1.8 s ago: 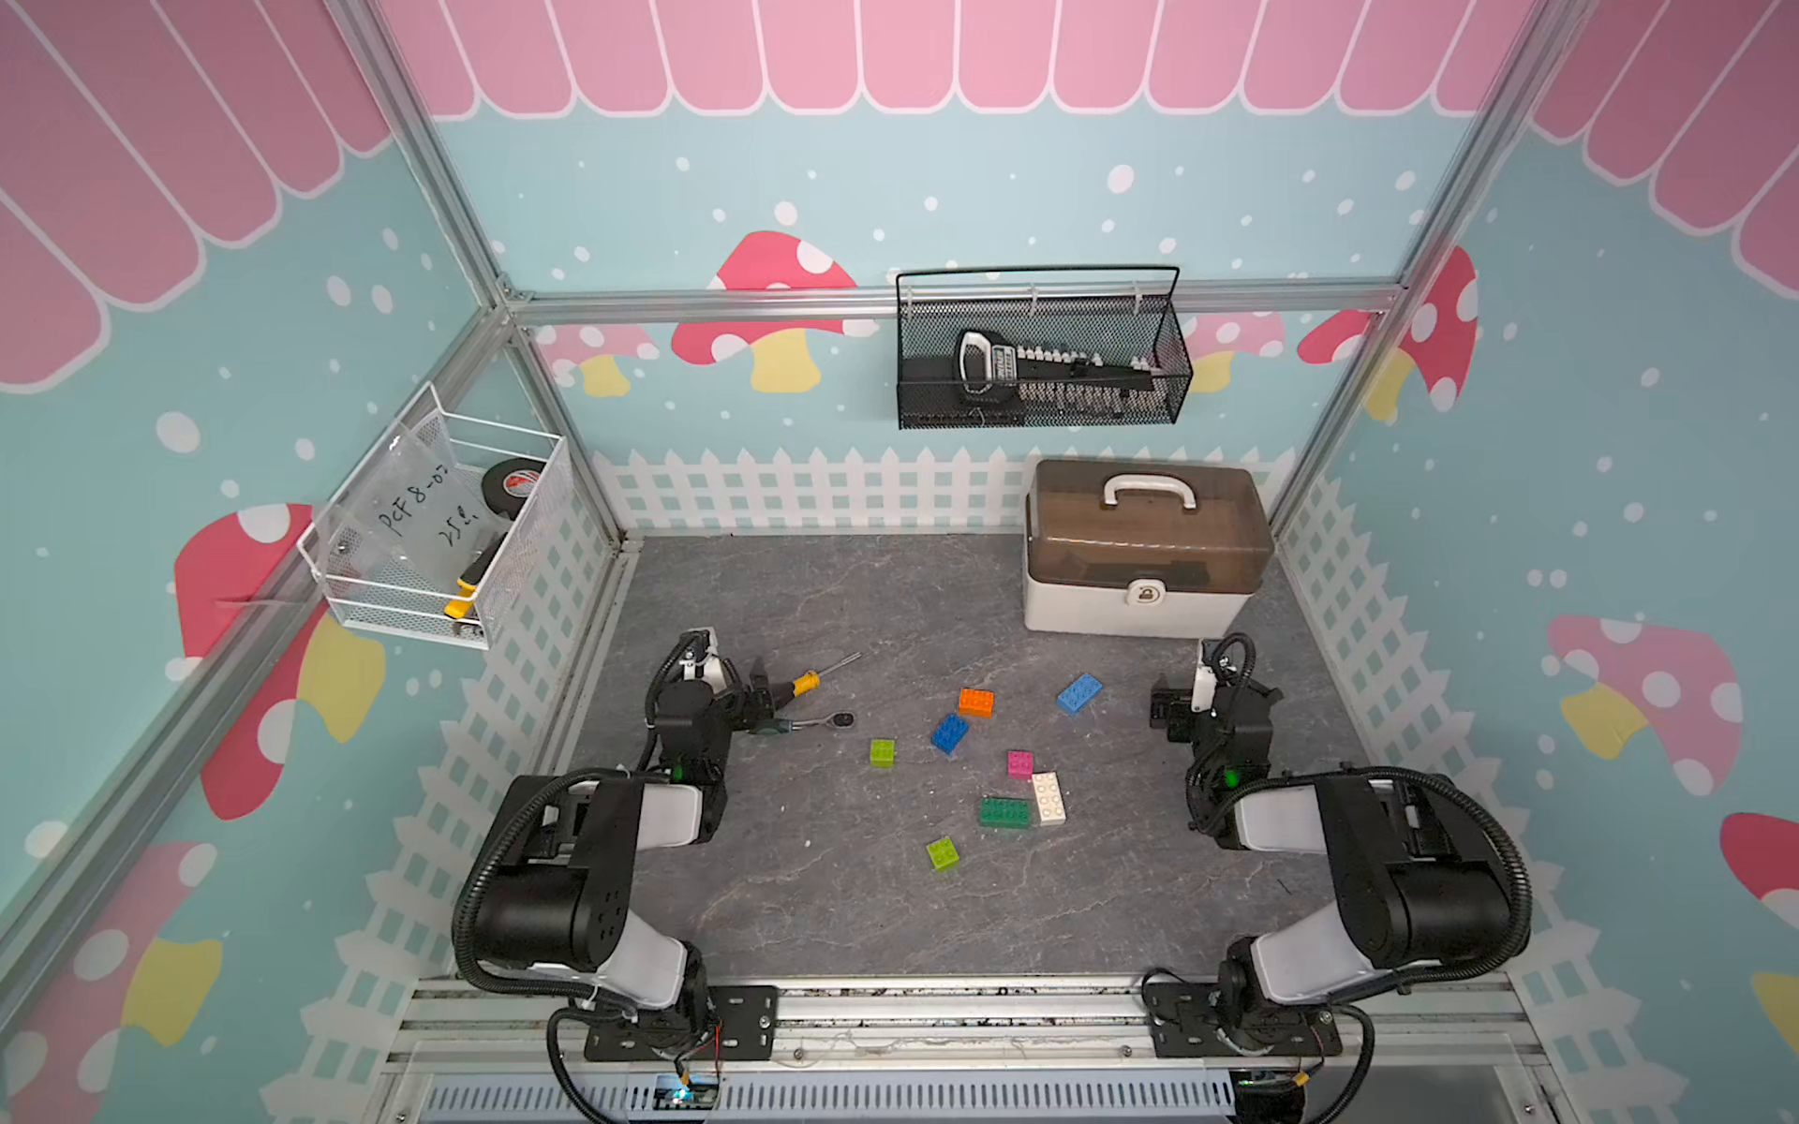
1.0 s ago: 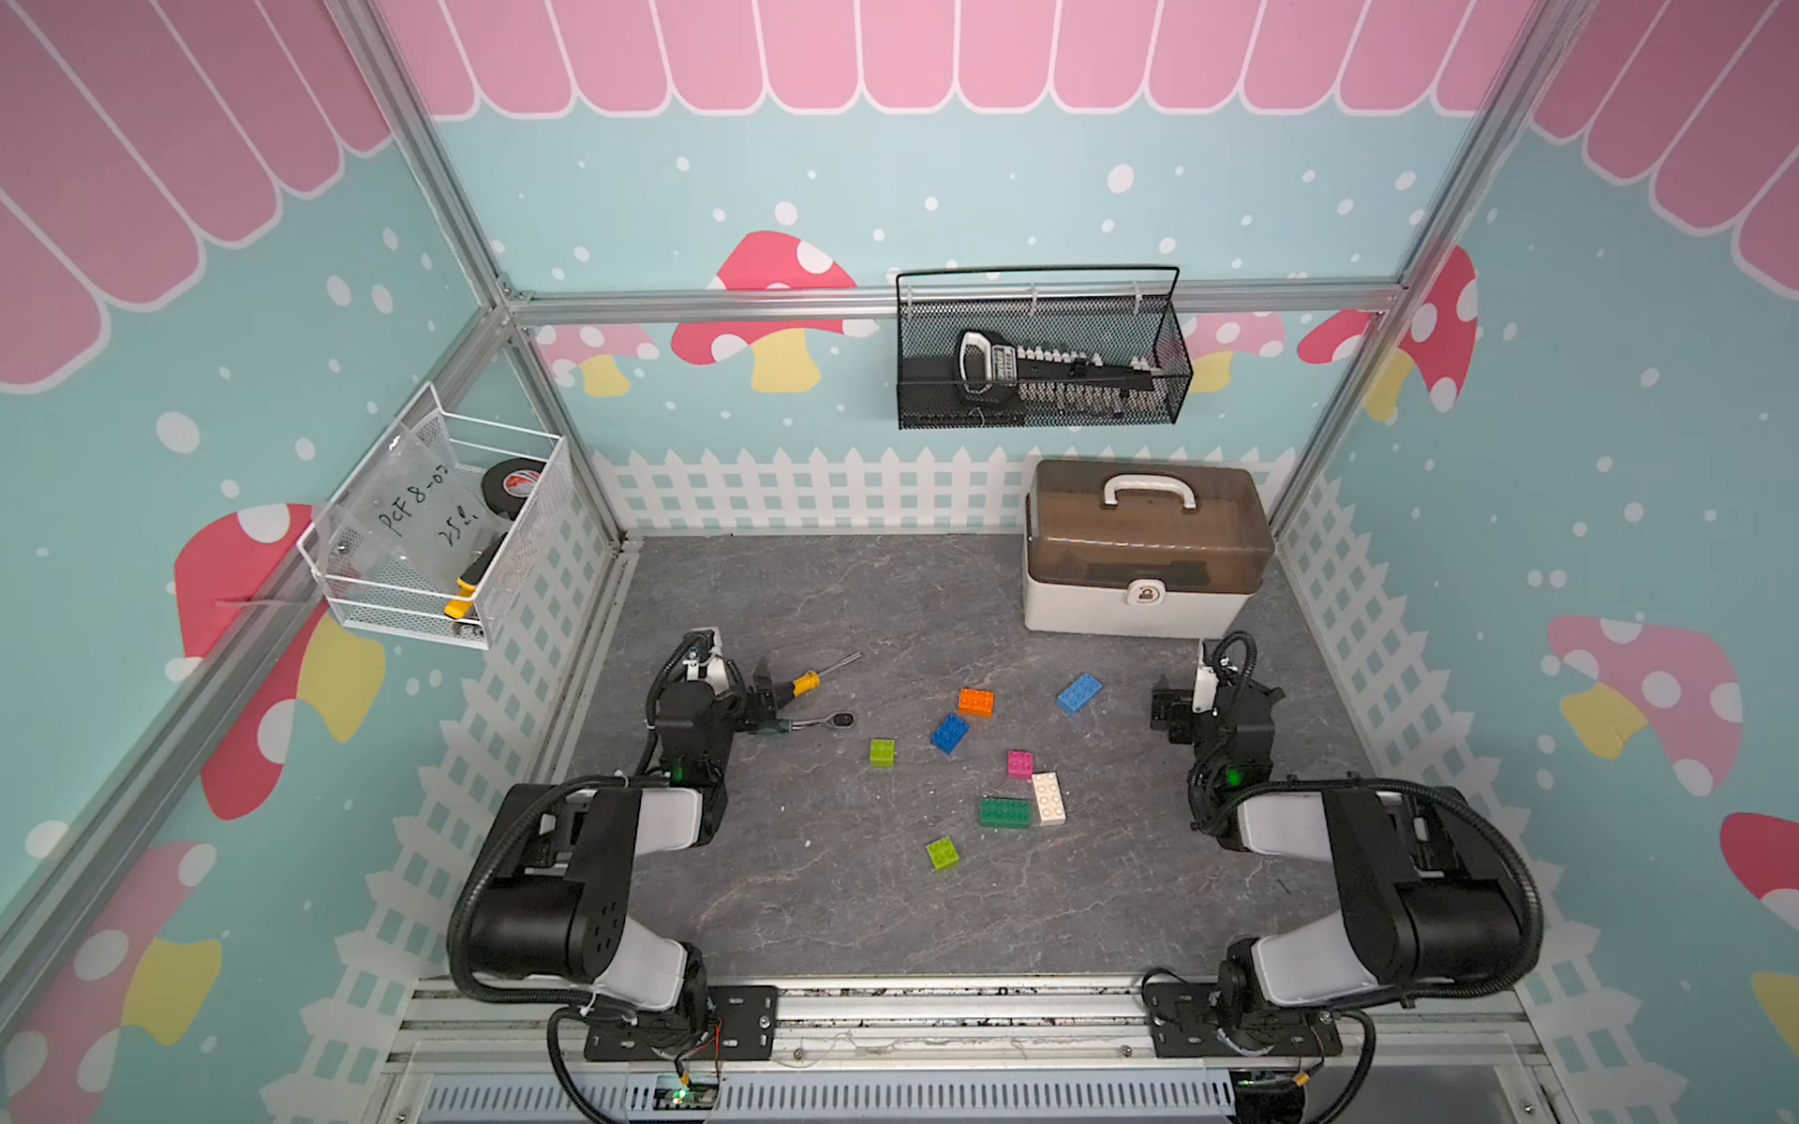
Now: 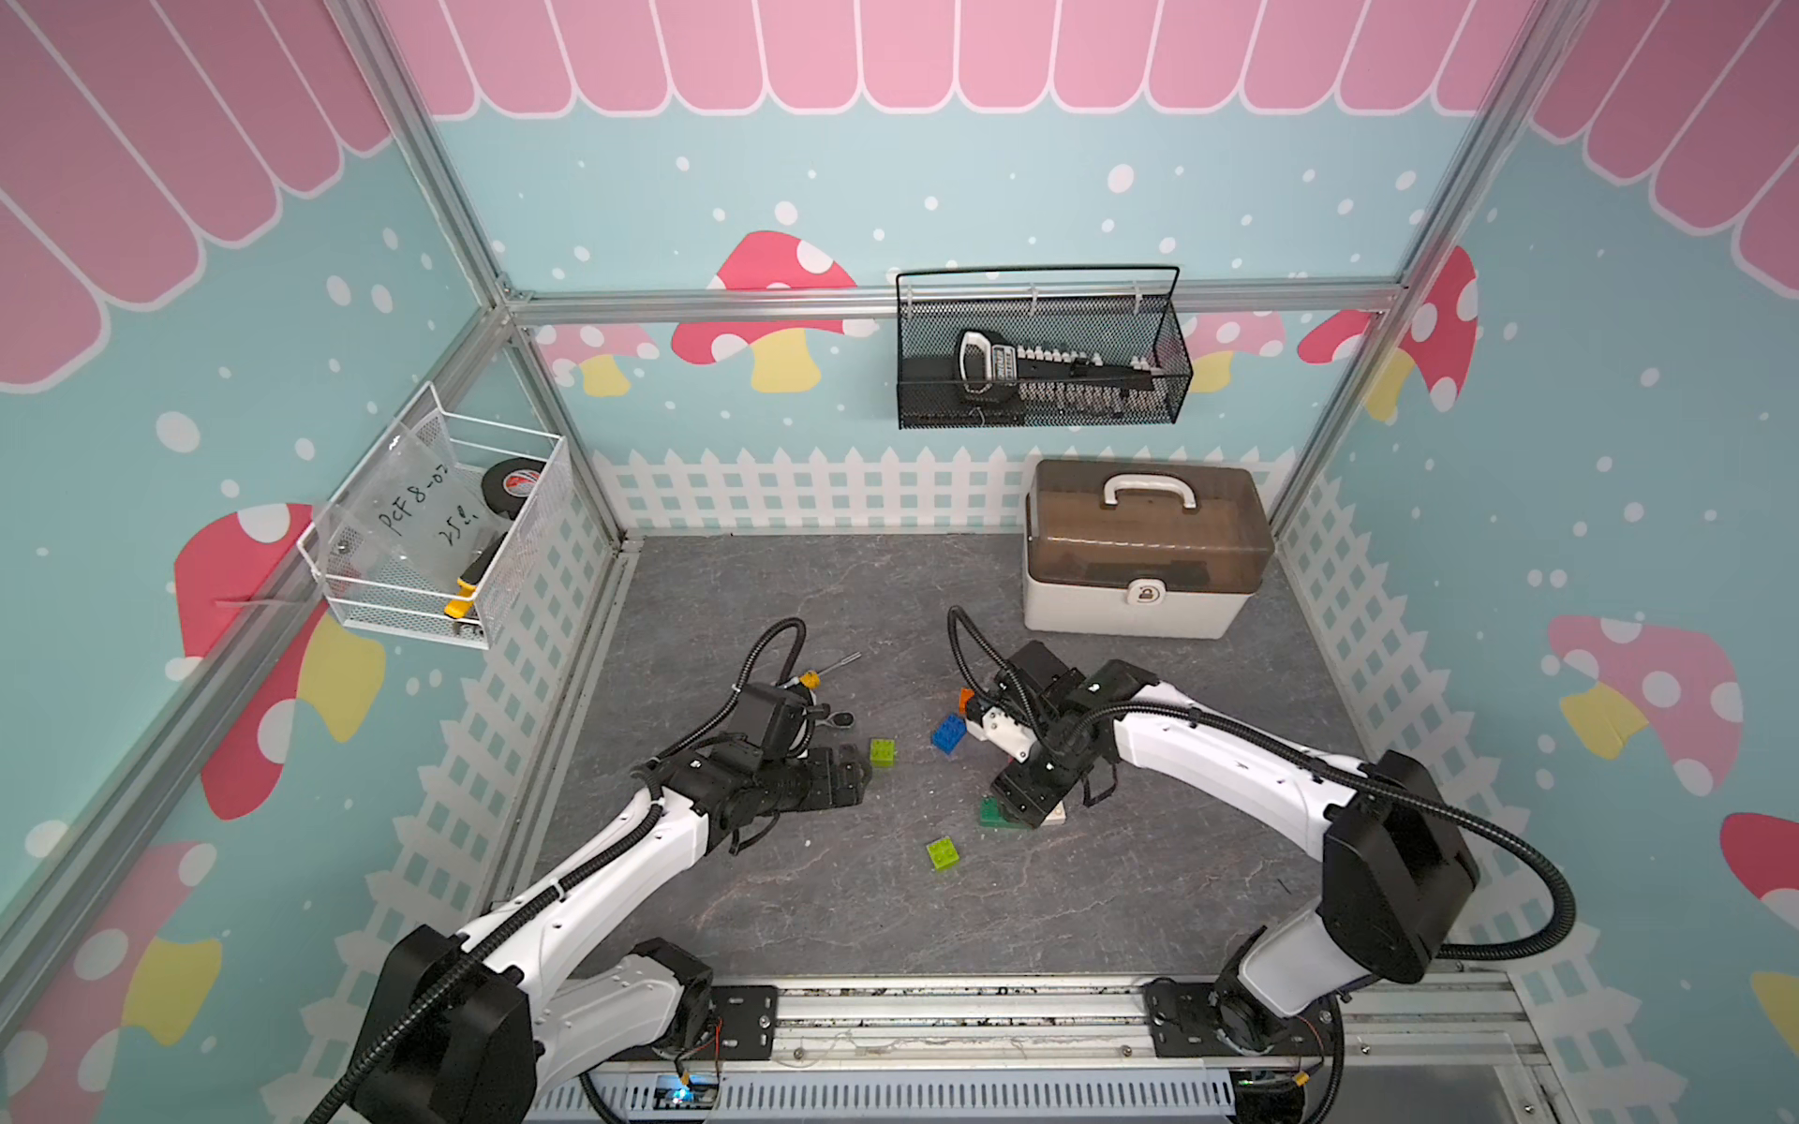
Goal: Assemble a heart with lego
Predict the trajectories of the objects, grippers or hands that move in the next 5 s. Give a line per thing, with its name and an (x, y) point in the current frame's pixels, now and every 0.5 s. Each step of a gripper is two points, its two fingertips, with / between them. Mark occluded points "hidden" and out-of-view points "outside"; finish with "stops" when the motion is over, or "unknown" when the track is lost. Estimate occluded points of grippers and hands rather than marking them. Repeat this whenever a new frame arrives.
dark green lego brick: (1003, 812) (1003, 812) (1008, 810) (980, 815) (947, 849) (949, 853) (950, 854) (947, 850) hidden hidden (973, 812)
lime green lego brick: (942, 851) (942, 851) (942, 851) (942, 851) (942, 851) (942, 851) (942, 851) (942, 851) hidden hidden (973, 821)
robot's left gripper: (800, 782)/(867, 774) (780, 796)/(847, 778) (780, 800)/(847, 781) (778, 803)/(843, 779) (772, 825)/(835, 795) (772, 824)/(836, 795) (774, 823)/(838, 794) (774, 823)/(838, 794) (773, 823)/(837, 794) (756, 812)/(822, 782) (759, 807)/(826, 779)
robot's right gripper: (1005, 814)/(1039, 777) (1004, 828)/(1014, 799) (1000, 824)/(1006, 806) (960, 792)/(977, 781) (929, 841)/(948, 833) (932, 849)/(951, 842) (934, 852)/(953, 845) (931, 845)/(951, 839) (935, 838)/(951, 828) (976, 828)/(978, 809) (978, 834)/(975, 802)

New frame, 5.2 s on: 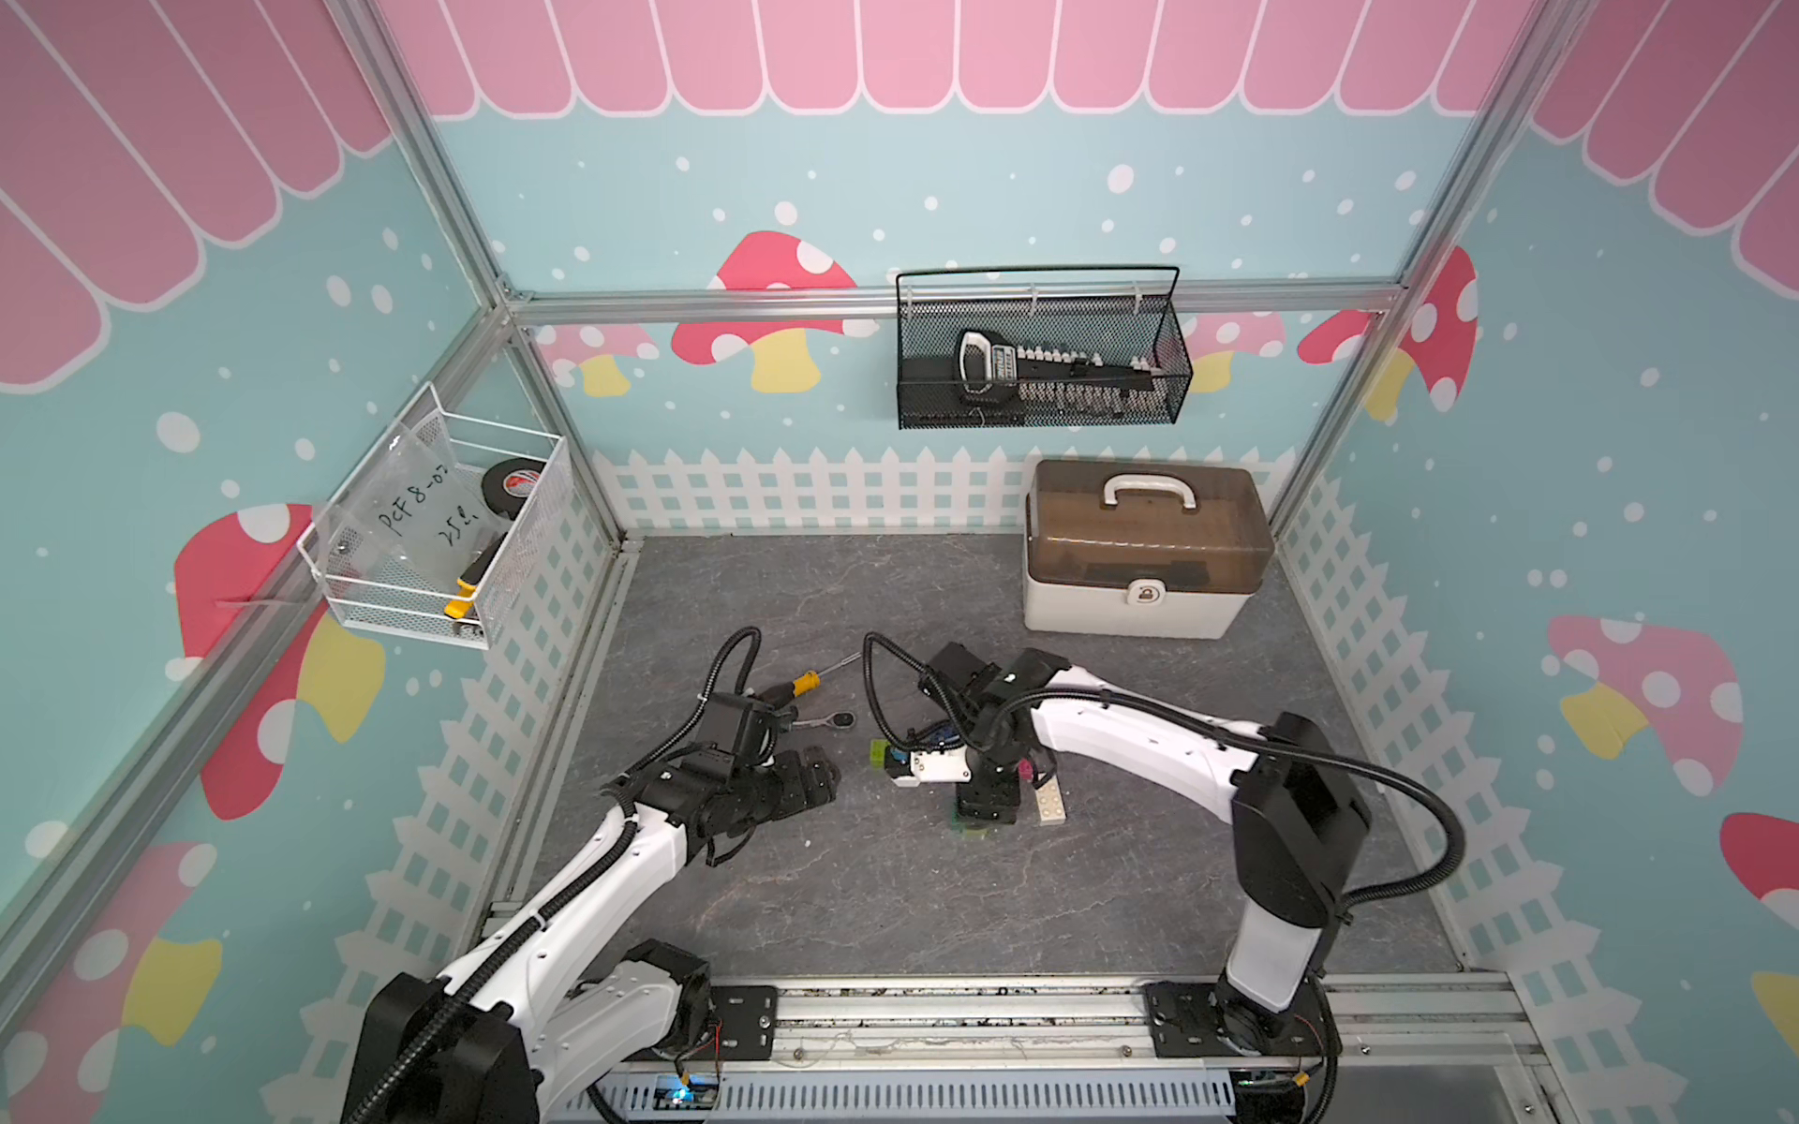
dark blue lego brick: hidden (947, 733) hidden hidden (947, 733) (944, 761) (940, 799) (941, 811) (957, 812) stops
white lego brick: (1048, 798) (1048, 798) (1048, 798) (1048, 798) (1048, 798) (1035, 798) (1017, 798) (1003, 764) stops
robot's left gripper: (770, 800)/(836, 776) (823, 761)/(890, 757) (926, 711)/(961, 736) (940, 719)/(962, 741) (933, 736)/(945, 750) (925, 792)/(928, 813) (924, 792)/(927, 814) (928, 799)/(930, 821) (951, 797)/(951, 818) stops
robot's right gripper: (974, 824)/(971, 770) (1050, 786)/(1101, 758) (1056, 767)/(1118, 763) (1053, 781)/(1112, 778) (1024, 790)/(1068, 789) (994, 797)/(1017, 802) (997, 830)/(1025, 839) (980, 783)/(1005, 796) (975, 786)/(997, 799) (975, 796)/(993, 808) (971, 803)/(986, 813)

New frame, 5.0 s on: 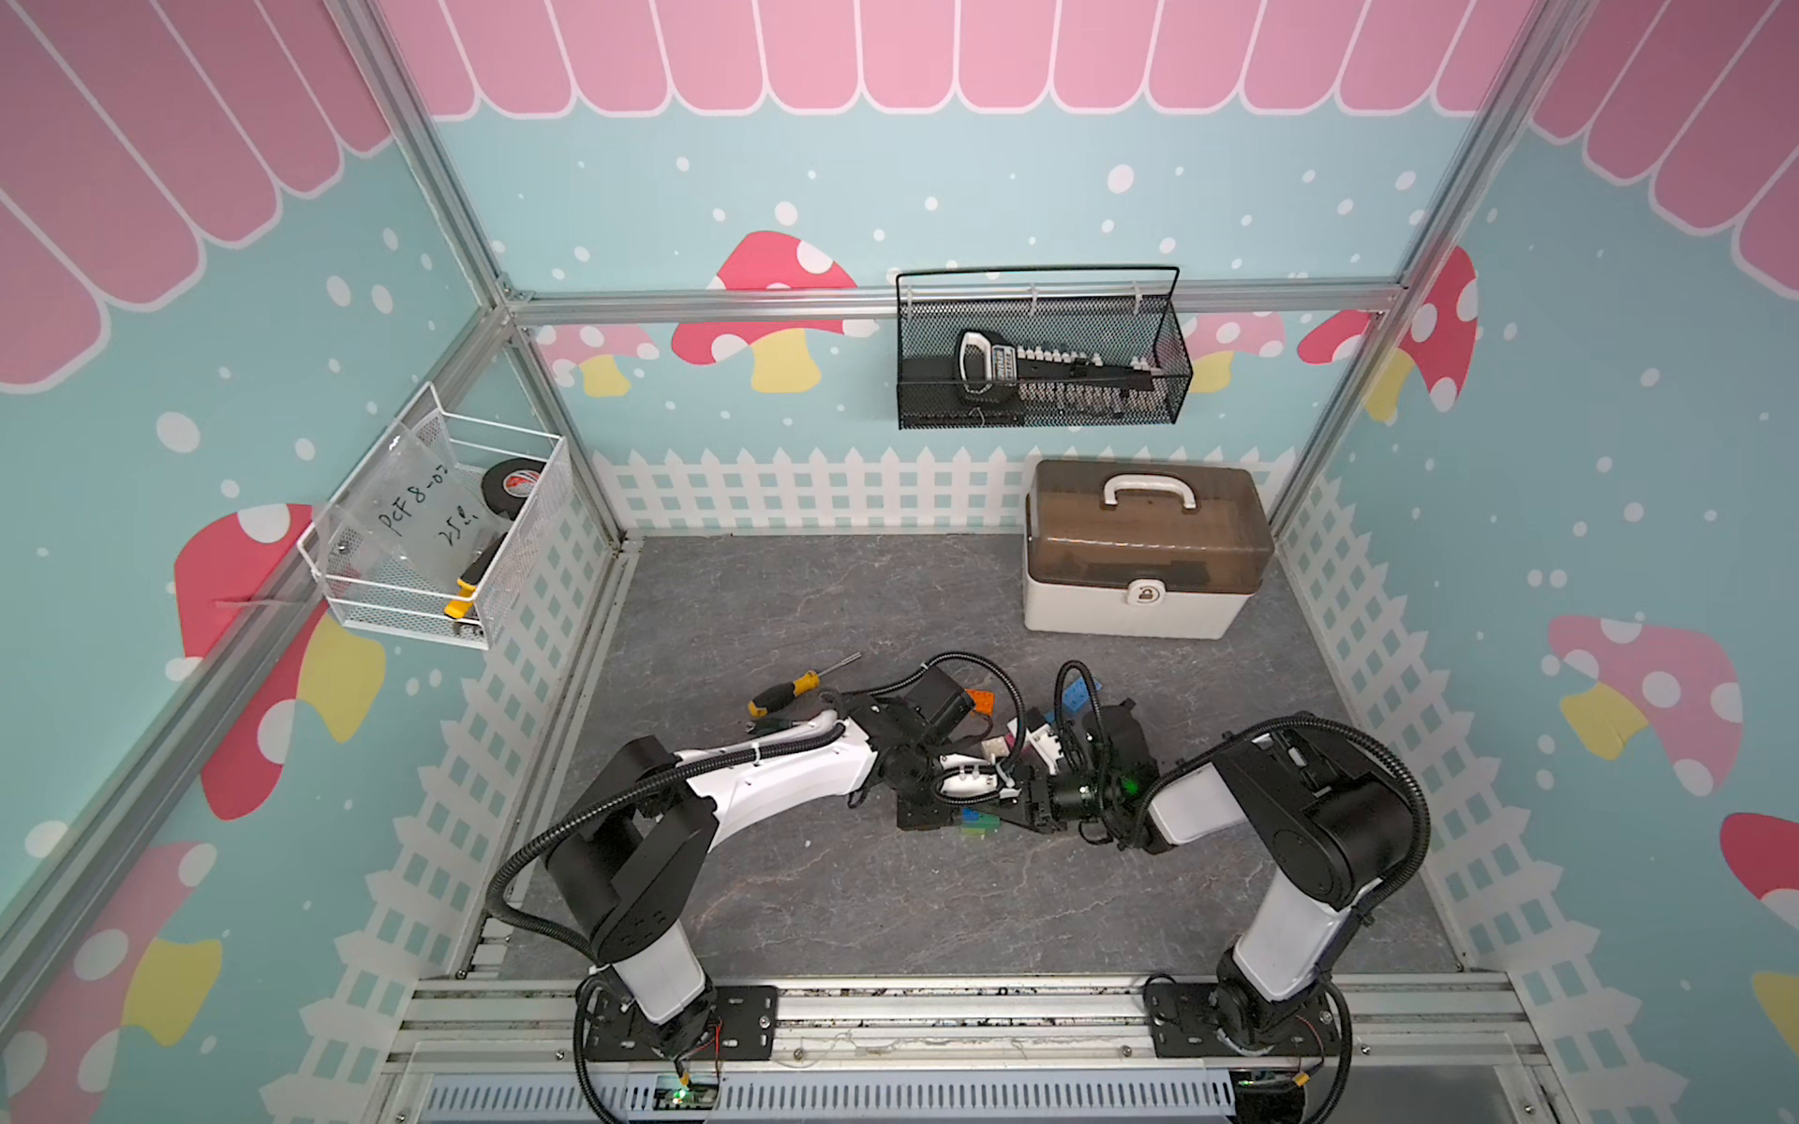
robot's left gripper: (954, 798)/(954, 819) (950, 796)/(950, 817) (943, 799)/(944, 819) (944, 798)/(945, 819) (946, 795)/(949, 816) (945, 795)/(946, 816) (946, 797)/(946, 817) (945, 796)/(945, 816) (944, 795)/(945, 815) (943, 789)/(944, 812) (940, 763)/(946, 834)
robot's right gripper: (971, 803)/(986, 813) (969, 803)/(985, 814) (968, 801)/(986, 812) (972, 802)/(987, 812) (981, 806)/(991, 814) (982, 806)/(991, 814) (981, 805)/(991, 813) (981, 803)/(993, 811) (1029, 783)/(1053, 795) (1044, 788)/(1074, 801) (1048, 788)/(1080, 799)

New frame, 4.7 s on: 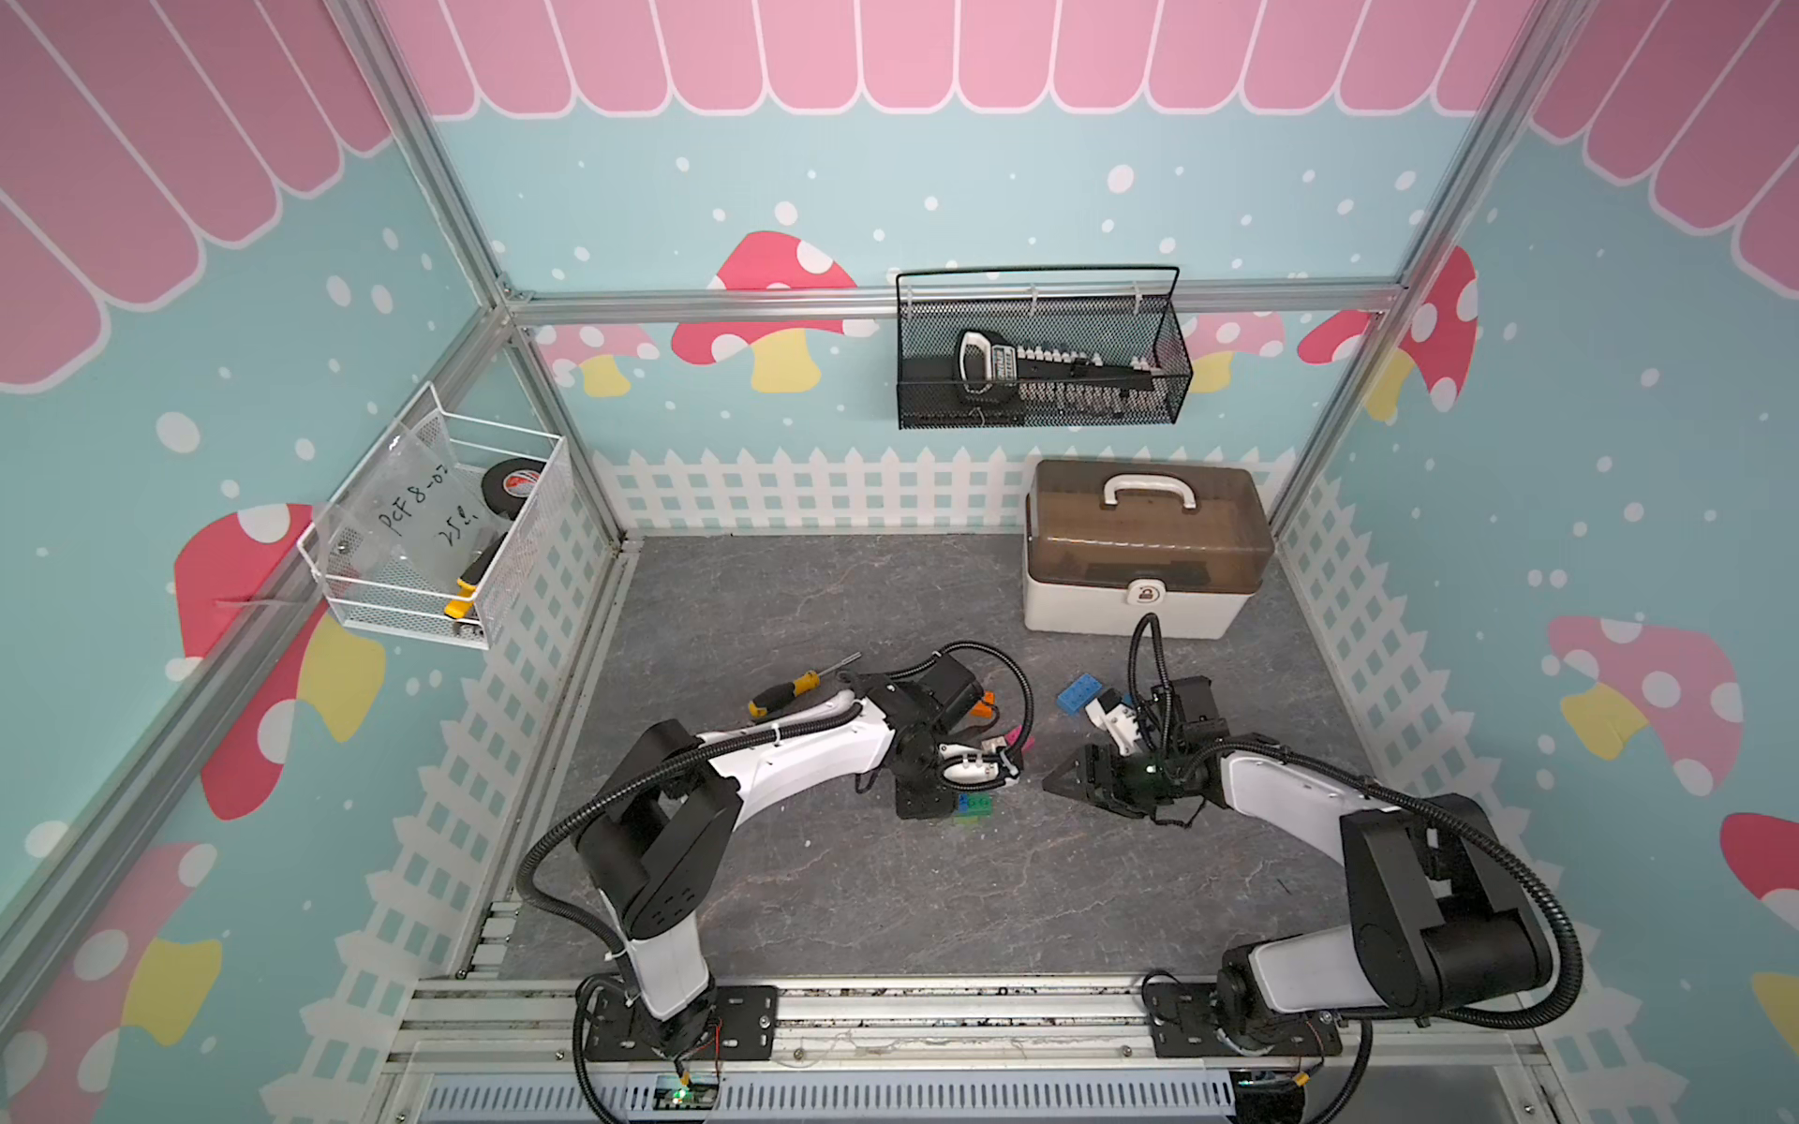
orange lego brick: (975, 702) (975, 702) (975, 702) (975, 702) (977, 702) (983, 701) (989, 700) (990, 711) (986, 739) (981, 767) (981, 787)
robot's left gripper: (942, 784)/(944, 815) (934, 735)/(953, 806) (853, 758)/(906, 755) (887, 794)/(924, 769) (910, 817)/(945, 790) (923, 811)/(950, 786) (926, 811)/(951, 787) (937, 816)/(957, 794) stops
robot's right gripper: (1045, 784)/(1077, 797) (1057, 764)/(1095, 772) (1024, 707)/(1060, 686) (991, 716)/(999, 683) (981, 724)/(984, 693) (976, 712)/(978, 686) (974, 715)/(975, 698) (1006, 744)/(1003, 723) (997, 787)/(993, 767) (988, 798)/(984, 778) (990, 802)/(987, 782)

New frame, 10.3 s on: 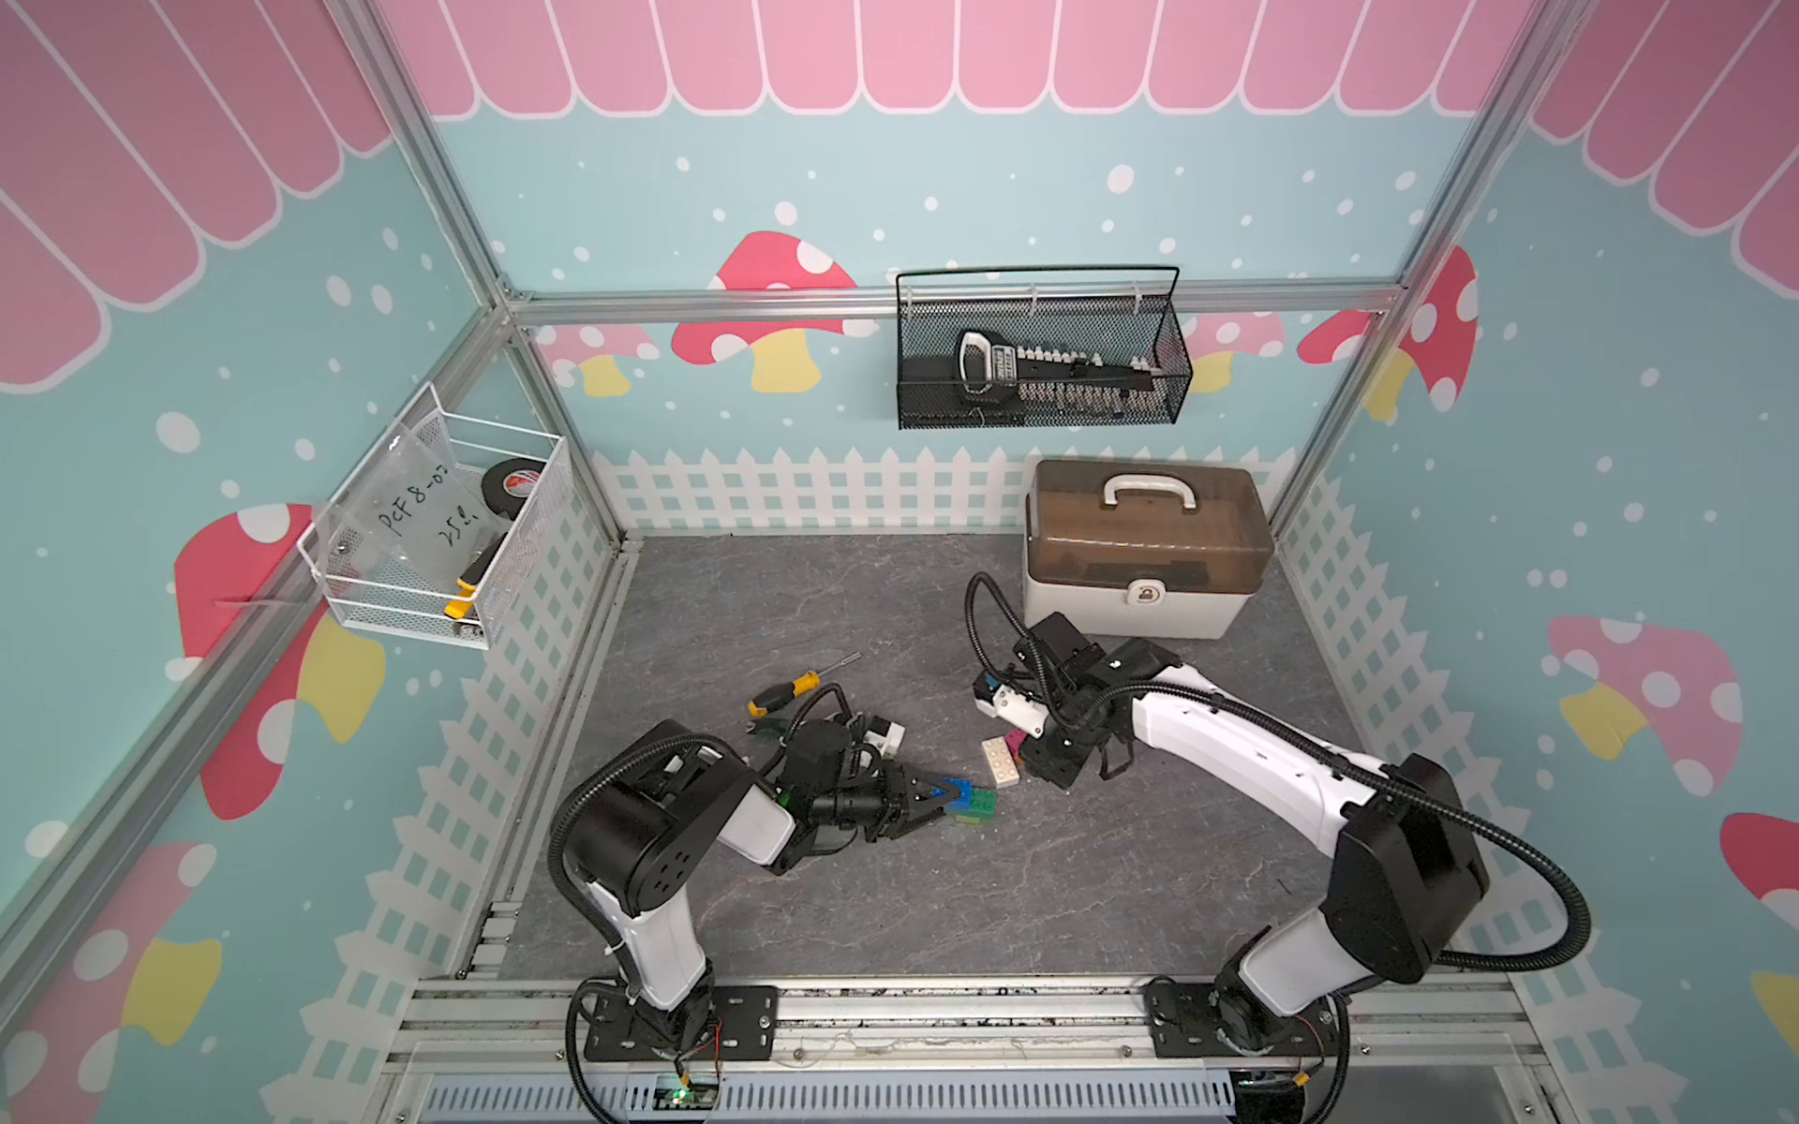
orange lego brick: hidden hidden hidden (1060, 821) (1028, 809) (997, 797) stops
robot's right gripper: (1032, 770)/(1043, 753) (1046, 826)/(1063, 817) (1034, 822)/(1062, 808) (1042, 817)/(1056, 808) (1013, 799)/(1022, 785) (1000, 801)/(1005, 784) (990, 805)/(993, 788) stops

